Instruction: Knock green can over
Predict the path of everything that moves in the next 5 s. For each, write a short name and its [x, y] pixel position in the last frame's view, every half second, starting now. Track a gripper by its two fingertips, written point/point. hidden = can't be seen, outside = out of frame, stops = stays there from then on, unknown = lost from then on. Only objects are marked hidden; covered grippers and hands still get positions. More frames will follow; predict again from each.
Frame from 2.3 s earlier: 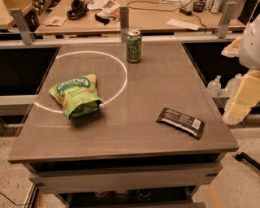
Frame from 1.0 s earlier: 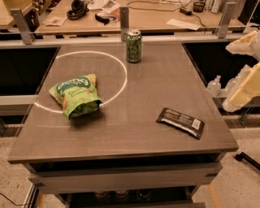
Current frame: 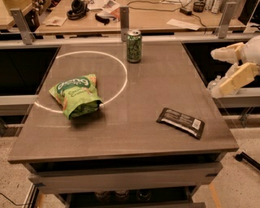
robot gripper: [213, 94]/[212, 54] [202, 89]/[205, 55] [190, 81]/[198, 50] [185, 80]/[195, 49] [172, 77]/[187, 45] [162, 72]/[179, 42] [152, 68]/[173, 41] [143, 65]/[168, 41] [135, 61]/[161, 41] [129, 59]/[156, 40] [127, 57]/[153, 40]

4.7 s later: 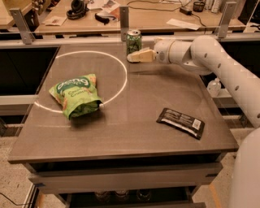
green can: [134, 46] [134, 46] [134, 46] [135, 45] [139, 43] [138, 42] [138, 41] [140, 42] [143, 50] [148, 61] [148, 71]
robot gripper: [128, 58]/[155, 40] [127, 56]/[150, 40] [125, 53]/[139, 40] [127, 50]/[137, 41] [131, 50]/[137, 39] [133, 52]/[136, 36] [138, 55]/[134, 35] [144, 56]/[135, 35] [149, 62]/[135, 41] [154, 71]/[138, 54] [156, 79]/[138, 64]

